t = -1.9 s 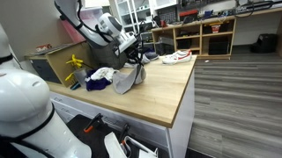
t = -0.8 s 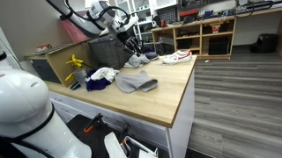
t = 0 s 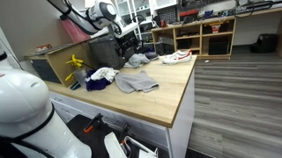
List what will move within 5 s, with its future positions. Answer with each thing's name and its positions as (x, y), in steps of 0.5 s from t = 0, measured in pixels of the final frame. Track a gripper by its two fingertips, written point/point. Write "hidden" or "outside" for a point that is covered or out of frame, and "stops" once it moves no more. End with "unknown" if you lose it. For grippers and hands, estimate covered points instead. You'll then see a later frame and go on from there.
grey towel: (136, 83) (136, 83) (136, 83) (136, 83) (136, 83) (127, 87) (125, 87) stops
gripper: (138, 54)/(128, 61) (131, 66)/(119, 71) (127, 77)/(120, 79) (127, 87)/(126, 87) (124, 88)/(124, 88) (107, 94)/(107, 94) (99, 93)/(98, 93) (121, 78)/(113, 77) (139, 72)/(127, 72) (146, 71)/(139, 72) (145, 72)/(144, 72)

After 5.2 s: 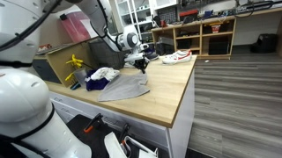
grey towel: (125, 87) (125, 87) (125, 87) (125, 87) (125, 87) (125, 87) (126, 87) (135, 86) (137, 86) stops
gripper: (144, 73)/(144, 73) (146, 76)/(146, 76) (154, 76)/(154, 76) (152, 72)/(151, 72) (141, 72)/(141, 72) (142, 75)/(141, 75) (149, 76)/(149, 76) (161, 78)/(161, 78) (166, 77)/(166, 77) (160, 68)/(160, 68) (148, 73)/(146, 73)

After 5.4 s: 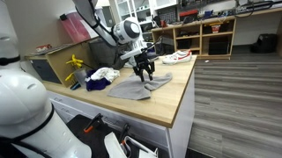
grey towel: (137, 86) (137, 86) (137, 86) (137, 86) (137, 86) (138, 86) (139, 84) (140, 82) (141, 86) (142, 90) (142, 90)
gripper: (151, 80)/(144, 81) (156, 89)/(143, 90) (159, 90)/(146, 93) (159, 89)/(147, 92) (156, 91)/(144, 93) (152, 94)/(145, 95) (150, 90)/(149, 90) (146, 74)/(145, 74) (145, 64)/(138, 69) (144, 61)/(130, 69) (133, 69)/(123, 72)

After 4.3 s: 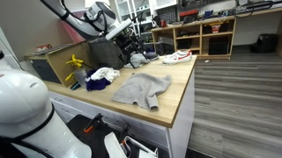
grey towel: (142, 90) (142, 90) (142, 90) (142, 90) (142, 90) (142, 90) (142, 90) (140, 91) (137, 91) (134, 91) (133, 91)
gripper: (146, 60)/(136, 68) (138, 64)/(125, 70) (127, 73)/(121, 75) (121, 82)/(121, 82) (121, 88)/(121, 88) (121, 93)/(120, 93) (120, 97)/(120, 97) (115, 95)/(114, 95) (107, 94)/(107, 94) (108, 90)/(106, 91) (121, 85)/(112, 87)

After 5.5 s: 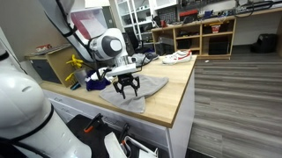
gripper: (137, 95)/(125, 98) (139, 101)/(137, 102) (138, 108)/(138, 108) (143, 110)/(143, 110) (149, 121)/(149, 121) (146, 114)/(146, 114) (145, 91)/(145, 91) (140, 80)/(140, 80) (133, 77)/(133, 77) (133, 80)/(133, 80) (132, 79)/(132, 79)

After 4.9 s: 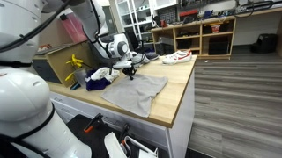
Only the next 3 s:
gripper: (132, 79)/(132, 79) (129, 78)/(129, 78) (130, 76)/(129, 76) (136, 70)/(129, 70) (131, 68)/(118, 67) (122, 64)/(108, 61) (121, 65)/(107, 62)

